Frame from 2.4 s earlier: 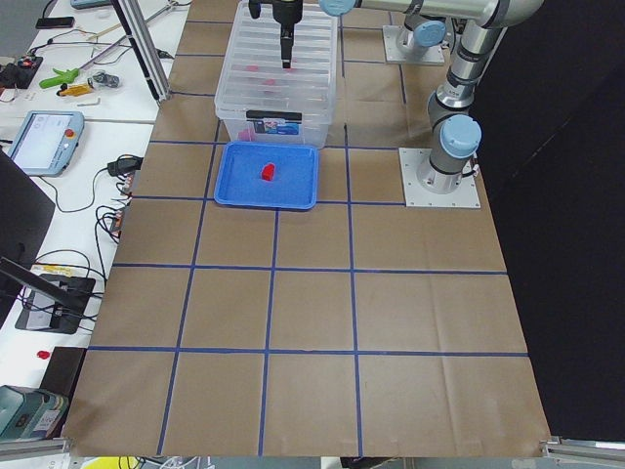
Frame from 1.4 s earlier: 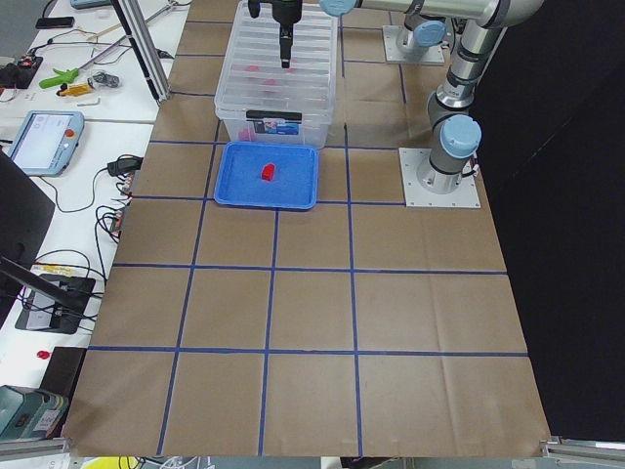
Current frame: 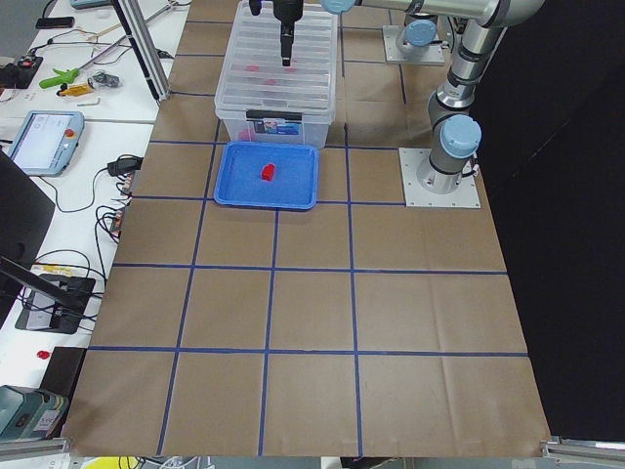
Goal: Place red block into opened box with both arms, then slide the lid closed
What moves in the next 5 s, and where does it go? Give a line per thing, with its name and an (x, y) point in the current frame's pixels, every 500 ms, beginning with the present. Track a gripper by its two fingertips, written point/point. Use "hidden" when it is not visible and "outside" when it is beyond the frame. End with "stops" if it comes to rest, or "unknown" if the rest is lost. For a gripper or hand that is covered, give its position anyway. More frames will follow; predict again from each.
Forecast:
clear ribbed plastic lid: (282, 54) (282, 53) (282, 52) (283, 44) (283, 35) (284, 25) (285, 18) (286, 13) stops
robot's left gripper: (286, 66)/(288, 46) (285, 68)/(288, 48) (282, 68)/(290, 49) (278, 68)/(296, 53) (273, 68)/(300, 60) (273, 77)/(302, 76) (266, 107)/(295, 109) (259, 127)/(288, 128) (255, 147)/(281, 148) (254, 162)/(279, 164) (257, 170)/(278, 173)
robot's right gripper: (291, 6)/outside (295, 11)/outside (297, 9)/outside (297, 3)/outside outside outside outside outside outside outside outside

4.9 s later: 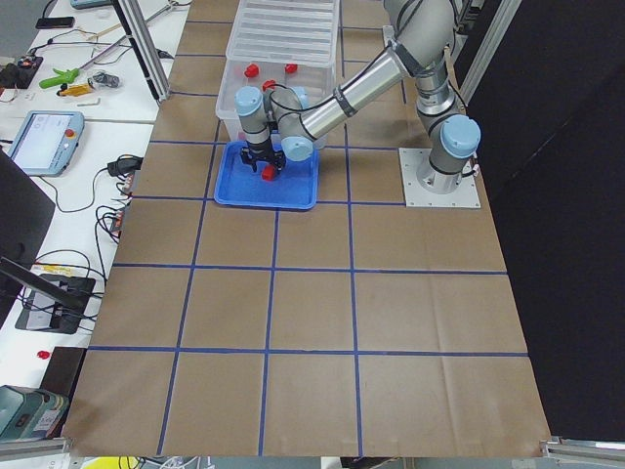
red block: (268, 172) (268, 162) (268, 152) (269, 138) (275, 114) (281, 89) (280, 95) (280, 104) (278, 113) hidden hidden
robot's left gripper: (257, 170)/(279, 172) (262, 172)/(274, 174) (260, 162)/(270, 164) (269, 140)/(279, 141) (275, 117)/(285, 118) (278, 90)/(288, 91) (280, 91)/(290, 91) (279, 110)/(288, 110) (277, 120)/(286, 121) (271, 119)/(289, 119) (270, 103)/(292, 103)

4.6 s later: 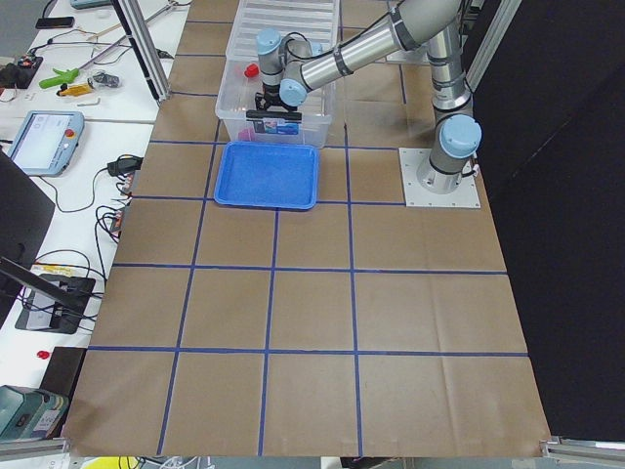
clear ribbed plastic lid: (286, 12) (286, 12) (286, 12) (286, 12) (286, 12) (286, 12) (286, 13) (285, 14) (285, 17) (285, 21) (284, 25)
robot's left gripper: (270, 118)/(290, 118) (270, 99)/(293, 99) (275, 68)/(301, 66) (282, 54)/(308, 46) (284, 57)/(300, 42) (286, 57)/(290, 39) stops

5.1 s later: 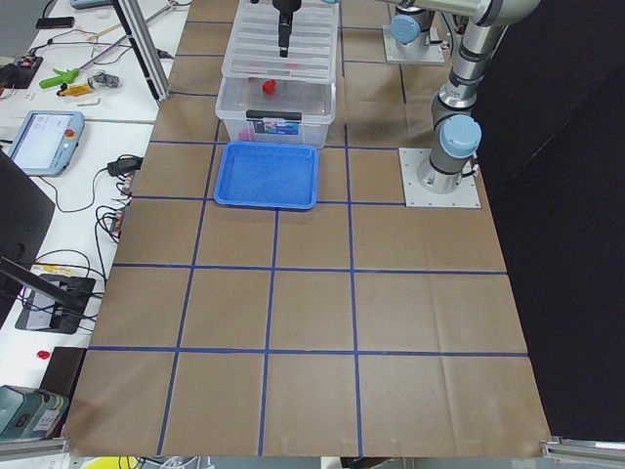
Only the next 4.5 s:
clear ribbed plastic lid: (284, 25) (283, 30) (283, 36) (283, 42) (282, 48) (282, 50) stops
robot's right gripper: outside outside outside outside (301, 3)/outside (300, 5)/outside outside outside outside outside

